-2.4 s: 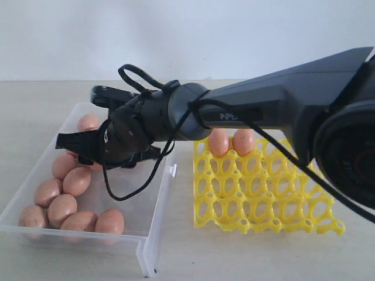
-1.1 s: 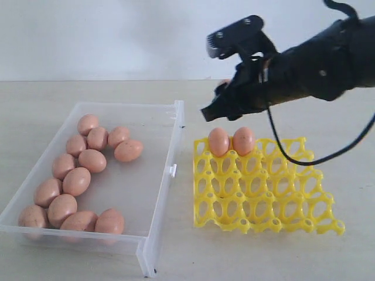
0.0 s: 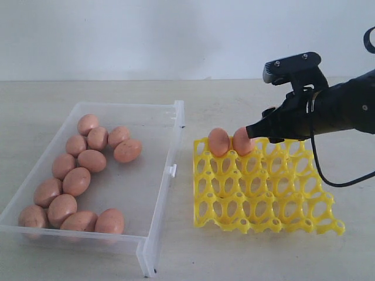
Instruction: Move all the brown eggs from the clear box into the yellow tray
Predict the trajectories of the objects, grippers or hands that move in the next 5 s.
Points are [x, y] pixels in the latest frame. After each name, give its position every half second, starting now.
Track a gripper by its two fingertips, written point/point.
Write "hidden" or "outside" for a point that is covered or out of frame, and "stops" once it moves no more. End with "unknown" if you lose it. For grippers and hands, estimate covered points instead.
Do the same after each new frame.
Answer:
robot's right gripper: [261, 128]/[285, 121] [262, 131]/[287, 125] [257, 139]/[282, 133] [255, 143]/[279, 136] [254, 146]/[278, 139] [254, 145]/[277, 138] [255, 147]/[279, 140] [254, 146]/[278, 138] [251, 149]/[282, 139] [253, 108]/[288, 102] [161, 114]/[198, 100]

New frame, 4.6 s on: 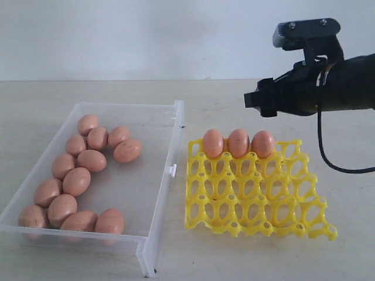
brown egg: [128, 150] [128, 150] [128, 150] [128, 150] hidden hidden hidden hidden [120, 158] [251, 100] [271, 108]
robot's right gripper: [251, 99]/[288, 93] [133, 123]/[170, 105] [120, 167]/[132, 131] [109, 162]/[114, 126] [114, 174]/[117, 140] [127, 166]/[131, 134] [119, 174]/[126, 145] [110, 175]/[120, 152] [100, 149]/[121, 134] [174, 104]/[199, 92] [273, 105]/[300, 99]

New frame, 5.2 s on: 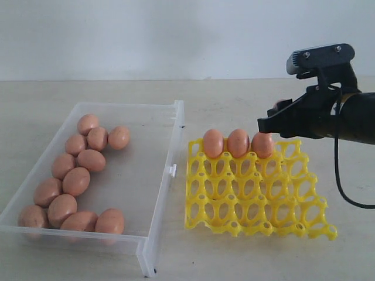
robot's right gripper: [270, 114]/[296, 108] [270, 129]/[295, 124] [284, 128]/[310, 124] [278, 134]/[304, 130] [277, 146]/[302, 141] [277, 141]/[302, 137] [276, 145]/[301, 140] stops

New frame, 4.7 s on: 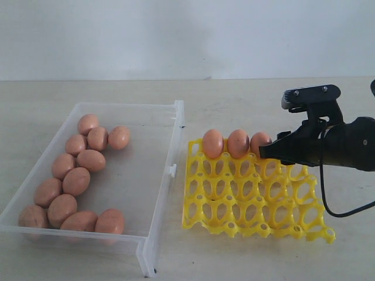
robot's right gripper: [276, 147]/[301, 143] [275, 144]/[300, 140] [272, 145]/[304, 140] [277, 111]/[310, 106] [155, 113]/[189, 96] [64, 210]/[88, 174] [67, 208]/[104, 183] [93, 193]/[136, 189] [61, 206]/[106, 210] [53, 211]/[95, 213] [62, 203]/[108, 202]

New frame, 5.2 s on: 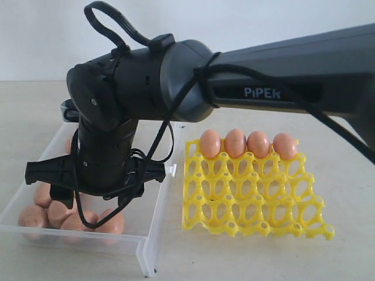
brown egg: [110, 225] [110, 225] [110, 225] [110, 225] [110, 225] [109, 225] [106, 224] [100, 216] [94, 208] [91, 204] hidden
brown egg: [79, 225] [79, 225] [79, 225] [79, 225] [78, 226] [75, 226] [72, 226] [67, 225] [62, 224] [61, 224] [66, 224]
brown egg: [62, 210] [62, 210] [62, 210] [62, 210] [62, 210] [61, 208] [60, 205] hidden hidden hidden [69, 198]
brown egg: hidden hidden hidden [77, 181] [77, 181] [78, 180] [80, 179] hidden hidden hidden [89, 176]
robot's right gripper: [69, 203]/[117, 201] [78, 202]/[125, 202] [82, 210]/[128, 211] [89, 218]/[133, 218] [91, 220]/[135, 219] [92, 224]/[136, 223] [89, 222]/[132, 221] [85, 227]/[129, 226] [83, 227]/[115, 217] [66, 180]/[97, 169] [108, 106]/[137, 99]

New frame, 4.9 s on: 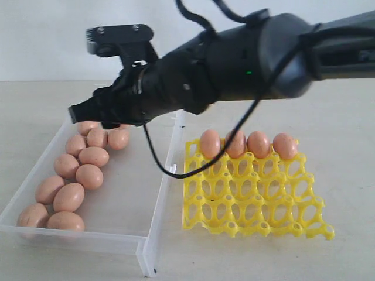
brown egg: hidden [198, 129] hidden hidden hidden hidden hidden hidden hidden hidden [210, 166]
robot's right gripper: [96, 113]/[126, 106] [189, 131]/[214, 122] [195, 130]/[219, 121] [199, 147]/[223, 138] [194, 157]/[218, 147] [192, 163]/[215, 153] [190, 165]/[213, 155] [190, 166]/[213, 156] [190, 168]/[214, 159] [185, 171]/[219, 160] [181, 146]/[216, 137]

